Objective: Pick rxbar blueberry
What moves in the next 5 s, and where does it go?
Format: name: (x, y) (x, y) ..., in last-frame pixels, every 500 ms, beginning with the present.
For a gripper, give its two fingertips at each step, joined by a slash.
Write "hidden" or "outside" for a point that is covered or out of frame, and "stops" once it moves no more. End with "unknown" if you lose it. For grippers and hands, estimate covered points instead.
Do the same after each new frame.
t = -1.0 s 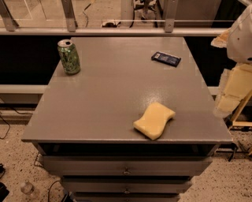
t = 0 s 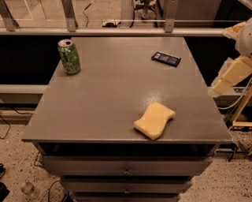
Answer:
robot gripper: (211, 94)/(223, 33) (198, 78)/(223, 28) (191, 71)/(219, 25) (185, 69)/(211, 29) (180, 68)/(204, 34) (176, 67)/(197, 38) (173, 68)/(192, 41) (169, 68)/(186, 42) (165, 67)/(181, 43) (164, 68)/(178, 44) (163, 70)/(178, 47)

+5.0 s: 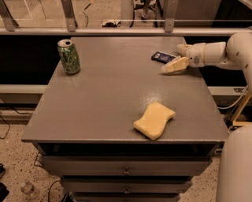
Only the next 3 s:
dark blue snack bar: (166, 59) (166, 59) (165, 59) (164, 58) (163, 58) (163, 57) (161, 52)
robot gripper: (163, 70)/(178, 47) (161, 71)/(177, 49) (161, 69)/(175, 50) (161, 65)/(171, 51) (162, 61)/(167, 52) (162, 59)/(167, 51) (161, 56)/(166, 47)

